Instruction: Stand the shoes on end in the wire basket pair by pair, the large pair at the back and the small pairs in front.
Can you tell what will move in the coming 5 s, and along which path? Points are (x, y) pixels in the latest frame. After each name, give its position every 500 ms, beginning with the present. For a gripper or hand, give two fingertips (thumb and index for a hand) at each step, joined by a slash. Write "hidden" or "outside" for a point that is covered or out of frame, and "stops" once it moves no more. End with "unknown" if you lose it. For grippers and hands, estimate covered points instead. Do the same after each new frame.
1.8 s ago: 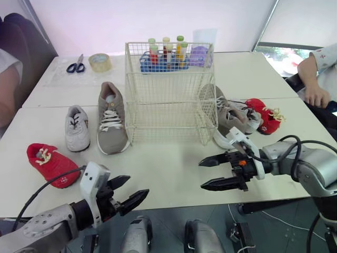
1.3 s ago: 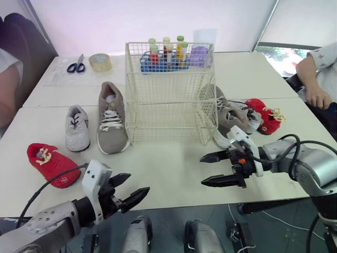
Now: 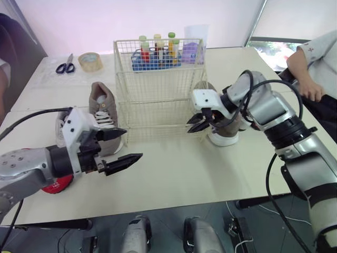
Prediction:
white wire basket: (161, 93) (160, 96) (159, 99) (160, 101) stops
large grey sneaker: (216, 113) (216, 113) (216, 113) (217, 114) (217, 114) (217, 114) (223, 104) (247, 44) (212, 21) (132, 42) (137, 40)
left gripper: (127, 131)/(143, 154) (128, 130)/(144, 152) (129, 128)/(145, 151) (139, 129)/(155, 150) (151, 131)/(167, 149) (154, 132)/(171, 150) (149, 128)/(164, 145) (132, 99)/(146, 113) (108, 64)/(120, 69) (84, 32)/(92, 29) (92, 37)/(98, 34)
right gripper: (186, 123)/(187, 132) (183, 123)/(184, 138) (179, 123)/(181, 144) (201, 119)/(195, 135) (230, 113)/(214, 123) (234, 113)/(223, 117) (237, 106)/(232, 109) (272, 40)/(266, 41) (253, 10)/(247, 16) (189, 27)/(186, 44) (189, 36)/(185, 47)

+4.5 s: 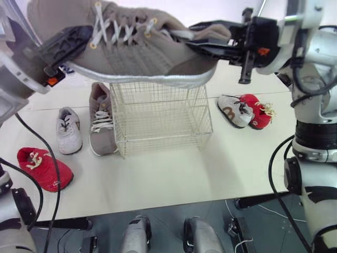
large grey sneaker: (132, 42) (137, 40) (143, 38) (148, 37) (153, 40) (161, 41) (169, 41) (178, 41) (172, 60) (176, 61) (182, 62)
left gripper: (84, 32)/(92, 29) (92, 37)/(98, 34) (100, 43)/(105, 39) (108, 49)/(111, 45) (114, 55)/(117, 51) (112, 67)/(120, 66) (105, 83)/(121, 86) (98, 99)/(122, 105) (97, 99)/(120, 105) (60, 95)/(87, 97) (46, 96)/(71, 97)
right gripper: (189, 27)/(186, 44) (189, 36)/(185, 47) (190, 45)/(185, 50) (189, 51)/(183, 50) (182, 43)/(176, 41) (180, 38)/(173, 40) (181, 36)/(174, 45) (182, 33)/(175, 50) (202, 12)/(190, 36) (205, 21)/(201, 54) (192, 75)/(199, 110)

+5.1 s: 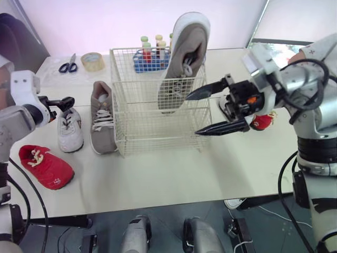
white wire basket: (160, 101) (162, 101) (161, 101) (161, 100) (164, 99) stops
large grey sneaker: (104, 119) (105, 118) (105, 116) (82, 81) (73, 26) (124, 20) (138, 18) (144, 24) (149, 36) (148, 50) (140, 60)
small white sneaker: (70, 130) (72, 129) (72, 128) (71, 128) (72, 125) stops
left gripper: (50, 98)/(74, 99) (79, 103)/(97, 106) (95, 106)/(104, 108) (67, 66)/(72, 68) (48, 4)/(55, 6) (108, 1)/(114, 1) (124, 0)/(130, 0) (128, 0)/(134, 1) (119, 16)/(141, 20) (109, 35)/(141, 42) (104, 50)/(136, 61)
right gripper: (185, 99)/(195, 133) (193, 110)/(195, 140) (198, 106)/(195, 134) (202, 100)/(198, 127) (214, 88)/(207, 113) (231, 75)/(220, 99) (232, 71)/(220, 95) (229, 70)/(217, 94) (224, 71)/(212, 94) (220, 72)/(209, 94) (224, 75)/(211, 95)

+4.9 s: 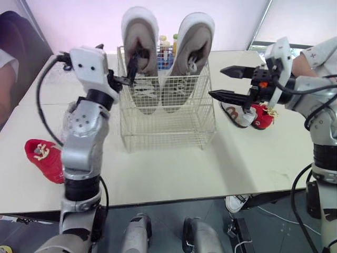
white wire basket: (166, 98) (163, 99) (159, 100) (159, 100) (157, 100) stops
large grey sneaker: (188, 62) (184, 63) (179, 64) (179, 64) (177, 64) (175, 63) stops
large grey sneaker: (141, 60) (136, 62) (132, 63) (131, 63) (129, 63) (126, 63) stops
small white sneaker: (238, 111) (234, 110) (231, 110) (231, 110) (229, 110) hidden hidden hidden (122, 23) (110, 32) (103, 20)
small white sneaker: (74, 124) (71, 126) (69, 128) (68, 129) (66, 129) stops
small red sneaker: (259, 112) (255, 111) (250, 109) (250, 109) (248, 107) stops
left gripper: (102, 44)/(135, 55) (110, 75)/(140, 84) (117, 105)/(145, 113) (117, 112)/(144, 120) (114, 111)/(142, 119) (94, 73)/(116, 76) (71, 25)/(85, 22) (79, 24)/(92, 22) (83, 20)/(93, 18) (77, 13)/(84, 10) (70, 8)/(75, 5)
right gripper: (220, 71)/(208, 93) (239, 89)/(223, 103) (257, 108)/(237, 113) (251, 115)/(233, 117) (243, 113)/(233, 116) (245, 62)/(236, 64) (247, 0)/(240, 0) (200, 7)/(191, 14) (167, 20)/(157, 31) (174, 22)/(160, 33) (192, 0)/(173, 9)

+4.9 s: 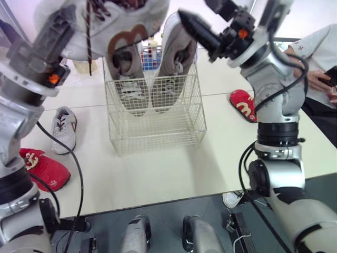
small white sneaker: (103, 24) (105, 5) (126, 16) (151, 40) (176, 63) (184, 79) (183, 89) (181, 99) (184, 98) (187, 98) (183, 98)
small white sneaker: (64, 130) (65, 130) hidden hidden (63, 131) (63, 131) (62, 131) (61, 132) (63, 130) (67, 128) (49, 96)
left gripper: (68, 11)/(74, 6) (75, 0)/(79, 0) (99, 9)/(103, 6) (108, 49)/(117, 47) (117, 88)/(132, 88) (98, 99)/(119, 99) (62, 92)/(87, 90) (26, 84)/(56, 81) (25, 116)/(50, 120) (56, 126)/(65, 130) (38, 99)/(49, 106)
right gripper: (200, 0)/(178, 11) (161, 0)/(152, 0) (148, 0)/(140, 0) (163, 25)/(156, 30) (178, 51)/(172, 59) (189, 57)/(184, 71) (196, 51)/(194, 71) (204, 45)/(204, 72) (176, 99)/(183, 129) (179, 95)/(184, 128) (181, 91)/(184, 121)

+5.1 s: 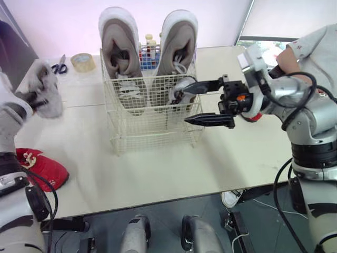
large grey sneaker: (123, 61) (126, 61) (131, 61) (136, 62) (137, 62) (137, 61) (136, 61) (135, 61) (134, 61) (132, 61) (130, 62)
small white sneaker: (45, 90) (49, 32) (95, 27) (119, 38) (128, 55) (136, 76) (138, 88) (141, 92) (144, 96) (142, 96) (141, 97)
left gripper: (35, 94)/(46, 102) (27, 35)/(36, 36) (73, 30)/(81, 25) (104, 53)/(111, 49) (117, 69)/(123, 65) (122, 84)/(131, 85) (115, 90)/(130, 95) (104, 89)/(123, 96) (92, 88)/(117, 98) (109, 105)/(132, 117) (125, 122)/(146, 136)
right gripper: (182, 90)/(184, 120) (194, 76)/(193, 101) (205, 73)/(203, 95) (211, 71)/(208, 92) (204, 67)/(200, 86) (199, 64)/(194, 82) (209, 66)/(201, 82) (231, 69)/(217, 81) (254, 72)/(234, 81) (253, 85)/(235, 93) (253, 99)/(236, 105)
hand on the left: outside outside outside outside outside outside outside outside (326, 74)/(319, 85) (321, 73)/(319, 85) (315, 71)/(319, 85)

